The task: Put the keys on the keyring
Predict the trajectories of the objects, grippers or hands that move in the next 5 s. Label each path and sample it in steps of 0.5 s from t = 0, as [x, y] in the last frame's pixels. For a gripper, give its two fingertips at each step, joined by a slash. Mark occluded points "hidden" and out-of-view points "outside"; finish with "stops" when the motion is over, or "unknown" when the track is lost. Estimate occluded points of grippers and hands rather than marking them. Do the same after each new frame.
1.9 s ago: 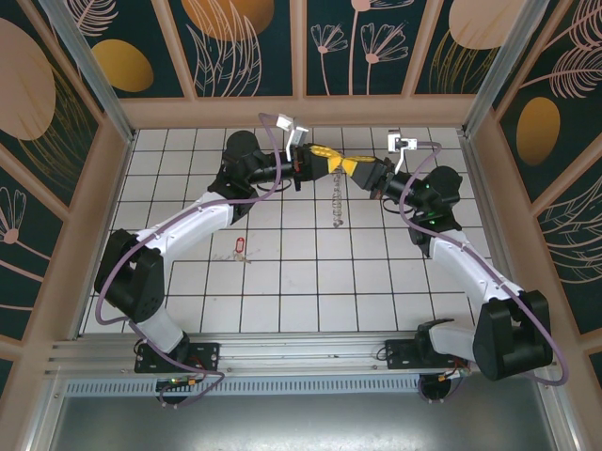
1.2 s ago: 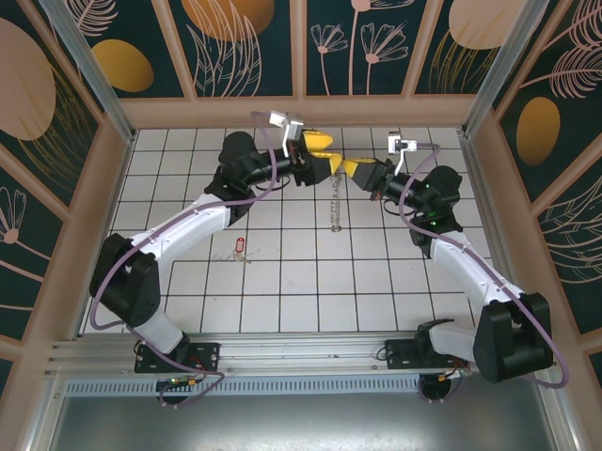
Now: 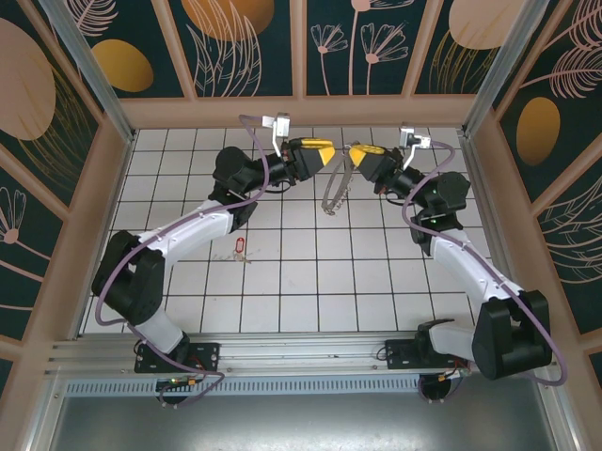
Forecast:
large metal keyring with small rings: [339, 181] [329, 183] [329, 185] [330, 187] [331, 188] [333, 185] [333, 184] [334, 191] [339, 193] [336, 194] [335, 189]
robot's left gripper: [331, 144]/[332, 149] [333, 147]/[334, 151] [335, 150]/[335, 153] [335, 151]/[335, 151] [336, 155]/[336, 155] [337, 153]/[337, 153] [335, 156]/[335, 156] [335, 157]/[335, 157] [336, 158]/[336, 159] [336, 159]/[336, 159] [331, 143]/[339, 159]
robot's right gripper: [352, 149]/[352, 149] [346, 150]/[346, 150] [344, 150]/[344, 150] [342, 150]/[342, 150] [371, 145]/[377, 141] [369, 156]/[375, 152] [355, 164]/[359, 158] [343, 160]/[345, 155] stops

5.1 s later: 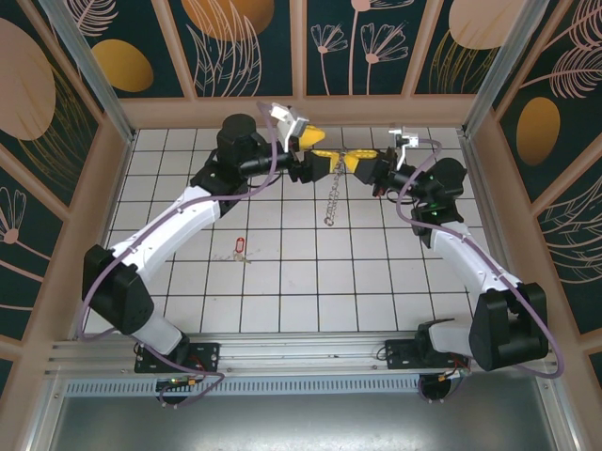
large metal keyring with small rings: [335, 188] [337, 177] [338, 176] [338, 176] [337, 175] [334, 173] stops
robot's left gripper: [323, 135]/[336, 155] [320, 131]/[328, 140] [328, 134]/[330, 139] [329, 134]/[330, 138] [331, 136]/[332, 140] [333, 140]/[335, 144] [333, 141]/[335, 145] [331, 141]/[334, 146] [331, 140]/[334, 146] [330, 141]/[335, 150] [320, 127]/[328, 141]
robot's right gripper: [346, 156]/[346, 156] [354, 146]/[354, 146] [354, 138]/[354, 138] [346, 139]/[346, 139] [343, 139]/[343, 139] stops

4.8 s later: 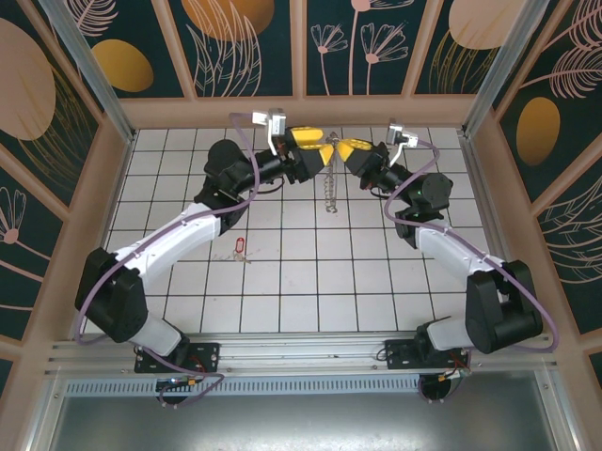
robot's left gripper: [321, 133]/[331, 147] [323, 132]/[330, 143] [322, 133]/[329, 143] [321, 135]/[326, 144] [326, 140]/[329, 147] [328, 142]/[332, 148] [329, 141]/[332, 147] [331, 142]/[332, 148] [331, 144]/[332, 147] stops

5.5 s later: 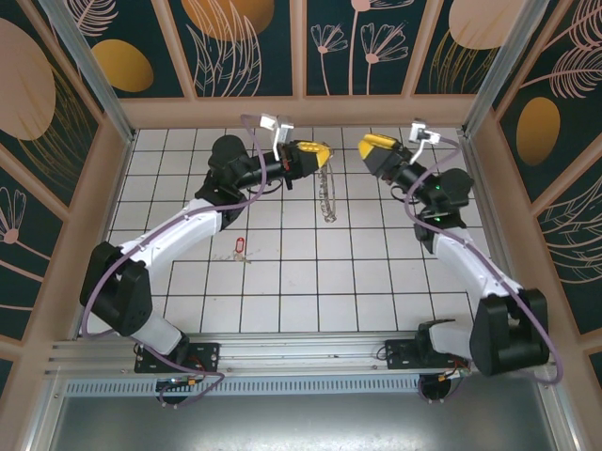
large metal keyring with small rings: [326, 184] [315, 200] [309, 191] [312, 198] [309, 202] [312, 192] [319, 196] [326, 198] [328, 199] [332, 202] [335, 209]
robot's left gripper: [327, 151]/[327, 151] [309, 168]/[310, 169] [301, 166]/[301, 166] [308, 171]/[308, 171] [311, 167]/[311, 167] [316, 161]/[316, 161] [327, 159]/[327, 159] [332, 170]/[332, 171] stops
robot's right gripper: [361, 142]/[365, 137] [376, 163]/[383, 164] [371, 179]/[378, 183] [371, 176]/[378, 179] [370, 175]/[376, 176] [369, 169]/[374, 168] [362, 165]/[365, 159] [347, 170]/[348, 166] [341, 172]/[341, 167] stops

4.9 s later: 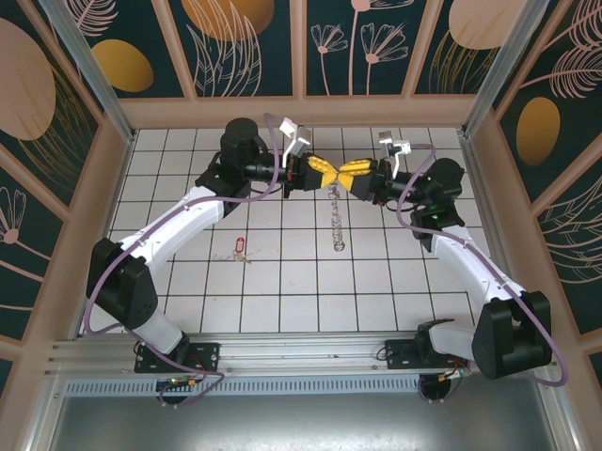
large metal keyring with small rings: [336, 210] [332, 207] [330, 203] [340, 192] [346, 178] [339, 174] [334, 174] [332, 176] [329, 178] [342, 177] [345, 186]
robot's left gripper: [334, 174]/[334, 174] [334, 173]/[334, 173] [334, 167]/[334, 170] [323, 144]/[328, 154] [327, 144]/[329, 150] [328, 144]/[328, 150] [332, 144]/[333, 149] [334, 143]/[335, 148] [335, 146]/[335, 146] [342, 151]/[342, 151] [342, 151]/[342, 151]
robot's right gripper: [340, 175]/[340, 170] [338, 175]/[339, 172] [338, 172]/[338, 172] [350, 161]/[350, 161] [355, 144]/[355, 144] [353, 142]/[353, 142] [347, 145]/[347, 145] [343, 147]/[343, 147] [341, 147]/[341, 147] [364, 145]/[367, 139] [357, 165]/[361, 158]

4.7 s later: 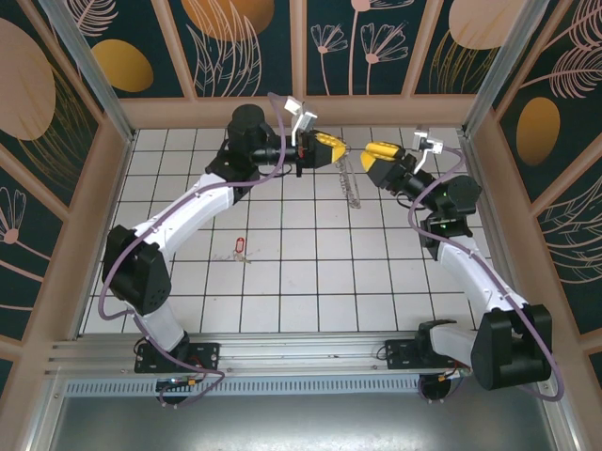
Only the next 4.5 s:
large metal keyring with small rings: [348, 177] [343, 193] [334, 200] [337, 194] [340, 189] [341, 183] [339, 184] [337, 185] [341, 187] [344, 188]
robot's left gripper: [342, 147]/[342, 147] [341, 160]/[341, 161] [341, 165]/[341, 165] [339, 164]/[339, 164] [328, 153]/[331, 161] [328, 141]/[329, 148] [340, 149]/[340, 154] [342, 151]/[342, 154] [343, 153]/[343, 153] [345, 155]/[345, 155]
robot's right gripper: [364, 153]/[368, 145] [356, 168]/[358, 161] [348, 167]/[349, 161] [343, 165]/[343, 165] [348, 161]/[348, 161] [355, 150]/[355, 150] [352, 149]/[352, 149] [350, 150]/[350, 150] [350, 153]/[352, 145] [375, 158]/[380, 149]

